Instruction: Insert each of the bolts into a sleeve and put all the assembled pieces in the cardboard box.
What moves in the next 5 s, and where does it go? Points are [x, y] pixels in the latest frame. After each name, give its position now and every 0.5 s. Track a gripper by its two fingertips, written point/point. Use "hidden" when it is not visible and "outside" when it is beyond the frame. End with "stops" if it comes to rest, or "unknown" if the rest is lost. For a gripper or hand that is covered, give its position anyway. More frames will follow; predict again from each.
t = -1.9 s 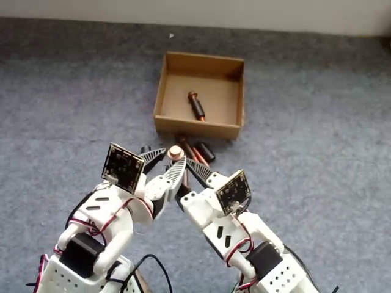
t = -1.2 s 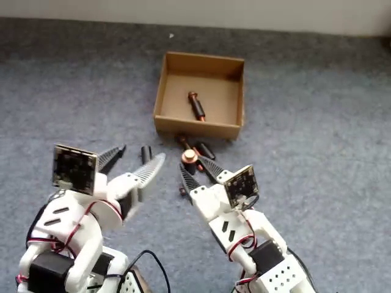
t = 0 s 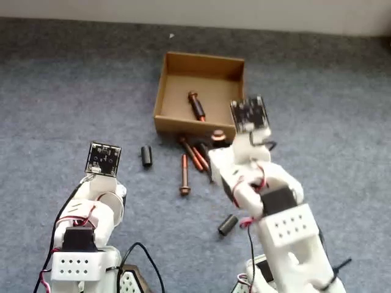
copper bolt: [219, 146] [218, 132] [217, 117] [217, 106] [217, 106] [217, 106] hidden [217, 106] stops
black sleeve: [219, 145] hidden hidden hidden [216, 114] [216, 114] hidden [216, 114] stops
left gripper: [107, 192]/[111, 193] [107, 193]/[111, 194] [107, 194]/[112, 194] [108, 194]/[112, 195] [108, 194]/[112, 195] [106, 194]/[110, 194] [87, 193]/[91, 193] [74, 192]/[78, 192] stops
right gripper: [212, 147]/[227, 143] [211, 134]/[226, 130] [209, 120]/[225, 118] [210, 111]/[227, 110] [219, 126]/[237, 123] [224, 154]/[241, 151] [192, 157]/[208, 152] [153, 153]/[172, 148] [139, 156]/[158, 151] [138, 158]/[154, 154] [139, 159]/[151, 156]

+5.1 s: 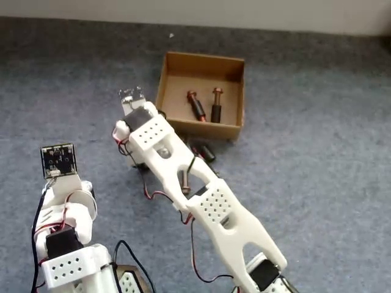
copper bolt: hidden hidden [191, 154] [191, 154] [191, 154] [191, 154] [191, 154] [191, 154] [188, 154] [183, 155] [178, 155]
black sleeve: [145, 158] [145, 148] [182, 148] hidden hidden hidden hidden hidden hidden hidden hidden
left gripper: [73, 192]/[78, 192] [73, 192]/[78, 192] [74, 192]/[79, 191] [80, 191]/[84, 191] [90, 188]/[95, 188] [109, 178]/[118, 179] [133, 166]/[146, 166] [157, 153]/[175, 153] [165, 148]/[185, 148] [163, 149]/[183, 148] [161, 149]/[181, 148]
right gripper: [139, 159]/[150, 156] [140, 149]/[151, 145] [176, 148]/[188, 144] [231, 155]/[244, 153] [262, 169]/[276, 171] [270, 175]/[283, 178] stops

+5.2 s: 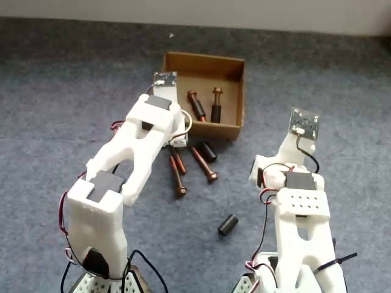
copper bolt: [176, 156] [173, 157] [170, 157] [168, 157] hidden hidden [145, 132] [147, 134] [159, 142] [166, 146] [166, 146]
black sleeve: hidden hidden hidden hidden hidden [264, 161] [234, 157] [200, 150] [182, 163] [175, 172] [177, 169]
copper bolt: [177, 177] [175, 178] [166, 182] [157, 186] stops
left gripper: [161, 150]/[180, 148] [162, 152]/[177, 149] [163, 150]/[175, 149] [164, 149]/[172, 149] [154, 147]/[162, 148] [141, 145]/[150, 146] [141, 134]/[152, 134] [140, 128]/[153, 129] [151, 136]/[168, 137] [156, 140]/[173, 141] [156, 140]/[173, 141]
right gripper: [271, 173]/[283, 176] [271, 173]/[283, 176] [271, 173]/[283, 176] [271, 173]/[283, 176] [264, 169]/[278, 172] [257, 163]/[271, 166] [225, 158]/[241, 156] [189, 152]/[206, 143] [173, 167]/[188, 156] [166, 177]/[179, 162] [168, 176]/[180, 158]

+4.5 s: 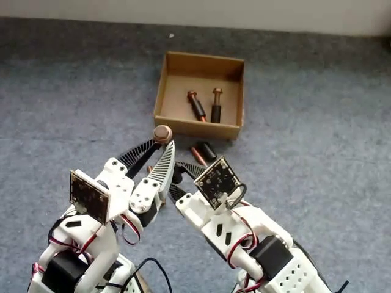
copper bolt: [166, 146] [166, 146] [167, 146] [166, 146] [165, 146] [169, 150] [174, 165] [175, 170] [199, 164] [210, 152] [207, 100]
black sleeve: [175, 172] [177, 169] [177, 170] [176, 172] [175, 169] [177, 166] [175, 167] [175, 169] [197, 163] [208, 150] [205, 96]
left gripper: [156, 140]/[173, 141] [156, 140]/[173, 141] [157, 140]/[174, 141] [155, 139]/[173, 140] [154, 139]/[172, 140] [157, 142]/[175, 144] [160, 140]/[181, 147] [158, 144]/[185, 156] [119, 134]/[121, 135] [101, 174]/[106, 175] [102, 175]/[106, 176]
right gripper: [166, 177]/[179, 162] [168, 176]/[180, 158] [168, 178]/[178, 159] [168, 179]/[178, 161] [167, 176]/[177, 158] [169, 173]/[179, 155] [169, 175]/[181, 157] [169, 176]/[183, 159] [188, 164]/[203, 153] [199, 156]/[214, 145] [199, 100]/[212, 94]

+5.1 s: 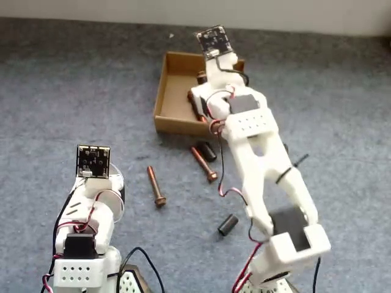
copper bolt: [206, 89] hidden hidden hidden [209, 103] [209, 103] hidden [209, 103] stops
black sleeve: [204, 85] hidden hidden hidden [209, 100] [209, 100] hidden [209, 100] stops
black sleeve: [207, 152] [207, 152] [207, 152] [207, 152] hidden hidden hidden hidden hidden hidden [246, 163]
left gripper: [102, 175]/[106, 176] [102, 175]/[106, 176] [102, 175]/[106, 176] [102, 175]/[106, 176] [102, 175]/[106, 176] [102, 175]/[106, 176] [102, 175]/[106, 176] [102, 175]/[106, 176] [98, 187]/[102, 188] [99, 180]/[105, 184] [105, 170]/[112, 177]
right gripper: [199, 89]/[212, 84] [201, 95]/[216, 90] [203, 100]/[220, 95] [199, 127]/[216, 121] [198, 151]/[214, 143] [202, 155]/[214, 148] [206, 150]/[217, 143] [223, 163]/[235, 159] [243, 167]/[257, 165] stops

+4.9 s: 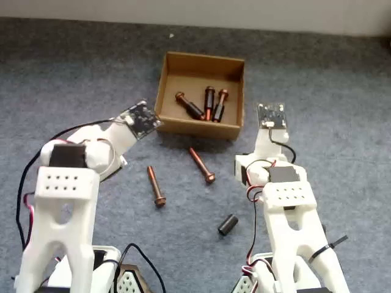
copper bolt: [156, 187] [157, 186] [157, 186] [161, 185] [164, 185] hidden hidden hidden hidden [163, 142] [162, 137]
black sleeve: [246, 163] [249, 161] [252, 159] [253, 159] [253, 159] [253, 159] [253, 160] [251, 161] [232, 163] [208, 165] [192, 167]
left gripper: [101, 170]/[108, 176] [122, 170]/[126, 182] [142, 171]/[144, 187] [159, 177]/[158, 192] [170, 183]/[167, 196] [171, 186]/[169, 195] [172, 171]/[172, 180] [166, 160]/[171, 168] [161, 147]/[171, 152] [156, 132]/[171, 134] [153, 125]/[171, 126]
right gripper: [243, 165]/[256, 164] [244, 164]/[258, 163] [246, 162]/[259, 161] [246, 162]/[260, 161] [246, 162]/[260, 161] [246, 162]/[260, 161] [246, 163]/[260, 162] [244, 164]/[258, 163] [224, 166]/[239, 161] [199, 167]/[216, 158] [182, 170]/[197, 157]

